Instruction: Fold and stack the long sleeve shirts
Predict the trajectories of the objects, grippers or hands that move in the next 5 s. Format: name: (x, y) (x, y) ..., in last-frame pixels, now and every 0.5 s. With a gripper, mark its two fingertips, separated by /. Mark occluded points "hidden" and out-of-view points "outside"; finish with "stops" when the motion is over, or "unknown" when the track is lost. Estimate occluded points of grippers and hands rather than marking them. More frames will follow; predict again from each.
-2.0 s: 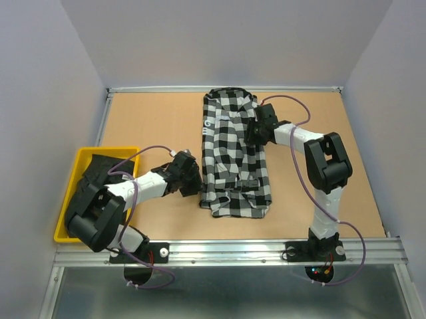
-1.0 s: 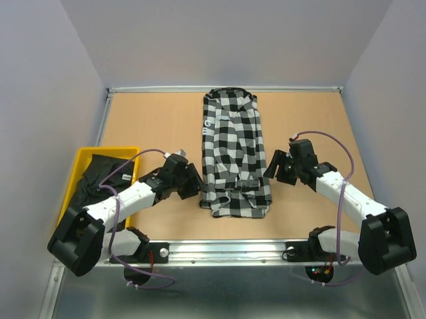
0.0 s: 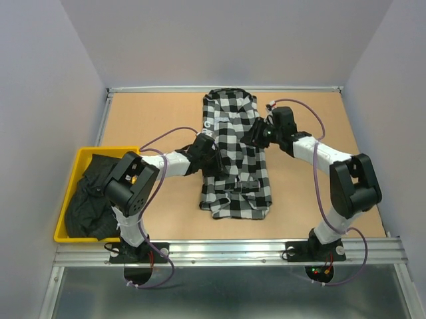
black and white checked shirt: (234, 157) (234, 159) (234, 160) (231, 162) (231, 162) (231, 162) (231, 163) (231, 165) (232, 164) (231, 146) (233, 128)
robot's left gripper: (222, 174)/(227, 173) (220, 176)/(226, 175) (219, 178)/(225, 176) (203, 175)/(220, 172) (184, 203)/(203, 199) (192, 204)/(206, 200) (199, 206)/(209, 203) (204, 209)/(204, 209) (205, 206)/(205, 206) (206, 178)/(206, 178) (207, 142)/(207, 142)
robot's right gripper: (239, 141)/(243, 143) (224, 146)/(226, 147) (233, 149)/(236, 150) (246, 147)/(259, 151) (262, 192)/(275, 198) (254, 200)/(266, 206) (252, 204)/(260, 209) (255, 210)/(256, 210) (258, 212)/(258, 212) (251, 178)/(251, 178) (257, 145)/(257, 145)

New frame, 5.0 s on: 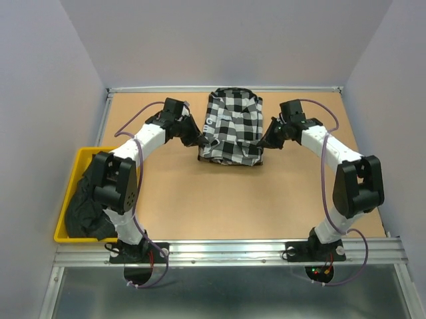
robot's left gripper: (207, 142)/(207, 142) (210, 135)/(210, 135) (211, 130)/(211, 130) (211, 126)/(213, 126) (195, 118)/(211, 112) (180, 142)/(198, 135) (175, 159)/(193, 152) (175, 161)/(193, 155) (174, 161)/(193, 155) (173, 161)/(191, 156) (170, 168)/(189, 163)
robot's right gripper: (257, 145)/(257, 145) (257, 141)/(257, 141) (257, 136)/(257, 136) (258, 136)/(259, 136) (253, 115)/(268, 116) (235, 137)/(251, 127) (238, 140)/(253, 129) (243, 142)/(258, 131) (242, 124)/(257, 112) (237, 108)/(252, 98) (226, 114)/(231, 112)

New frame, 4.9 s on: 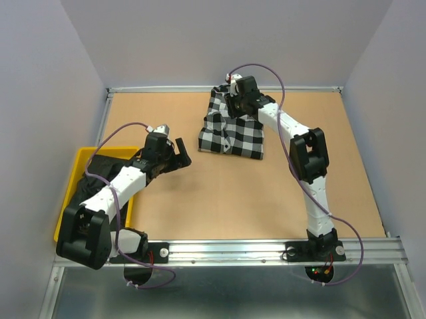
robot's right gripper: (229, 113)/(234, 111) (219, 120)/(223, 119) (214, 126)/(221, 124) (217, 125)/(217, 125) (221, 114)/(222, 114) (231, 111)/(241, 110) (231, 113)/(237, 113) (224, 122)/(230, 122) (218, 125)/(224, 125) (219, 125)/(220, 125) (225, 119)/(227, 118)

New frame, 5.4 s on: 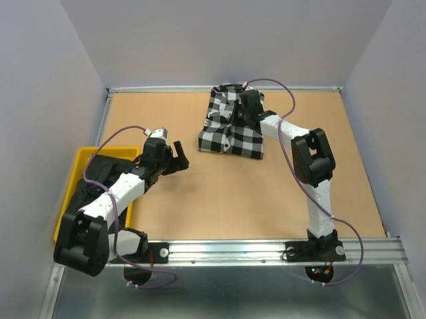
black and white checked shirt: (234, 123) (234, 123) (234, 123) (234, 123) (234, 123) (231, 131) (227, 144) stops
robot's left gripper: (168, 167)/(188, 162) (169, 167)/(188, 162) (174, 160)/(193, 154) (194, 145)/(209, 138) (200, 146)/(210, 140) (202, 152)/(202, 152) (185, 173)/(194, 169) (187, 151)/(199, 147) (201, 164)/(208, 162) stops
robot's right gripper: (231, 119)/(232, 119) (231, 116)/(233, 116) (242, 111)/(254, 115) (259, 131)/(269, 137) (253, 144)/(261, 150) (253, 158)/(253, 158) (251, 170)/(259, 174) (238, 141)/(251, 147) (216, 147)/(226, 155) (210, 147)/(219, 155) (205, 137)/(213, 145)

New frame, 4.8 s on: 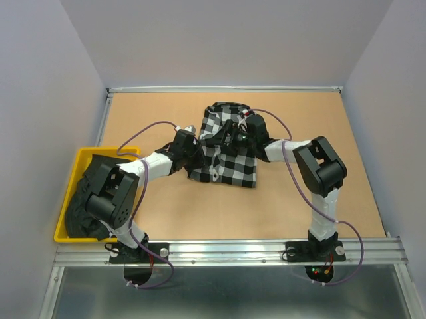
robot's left gripper: (201, 166)/(208, 164) (201, 167)/(208, 165) (201, 167)/(208, 165) (197, 164)/(208, 161) (197, 162)/(202, 160) (197, 168)/(202, 166) (198, 167)/(202, 165) (198, 167)/(203, 165) (198, 168)/(202, 166) (197, 169)/(202, 167) (197, 152)/(205, 149)
robot's right gripper: (207, 143)/(215, 150) (203, 134)/(210, 139) (208, 131)/(213, 133) (216, 140)/(225, 141) (201, 135)/(208, 138) (209, 142)/(215, 147) (216, 138)/(221, 142) (214, 172)/(220, 175) (226, 173)/(231, 176) (243, 174)/(247, 178) (240, 139)/(244, 142)

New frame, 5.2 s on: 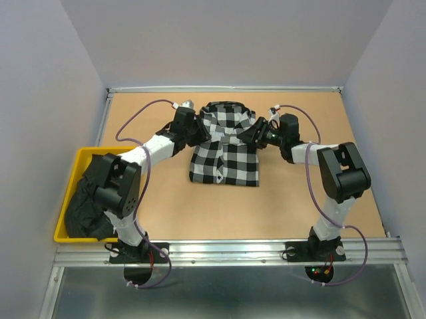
robot's left gripper: (203, 140)/(210, 137) (200, 145)/(208, 141) (193, 119)/(209, 118) (207, 126)/(216, 126) (200, 140)/(205, 139) (199, 170)/(211, 166) (220, 154)/(230, 152) (226, 169)/(231, 168) (214, 165)/(228, 163) (244, 156)/(262, 166) (252, 173)/(266, 187)
robot's right gripper: (237, 136)/(242, 140) (246, 140)/(251, 145) (239, 145)/(246, 148) (236, 173)/(241, 175) (252, 161)/(256, 163) (254, 130)/(262, 132) (249, 151)/(255, 152) (252, 187)/(253, 188) (257, 162)/(268, 164) (289, 144)/(309, 155) (304, 150)/(321, 165)

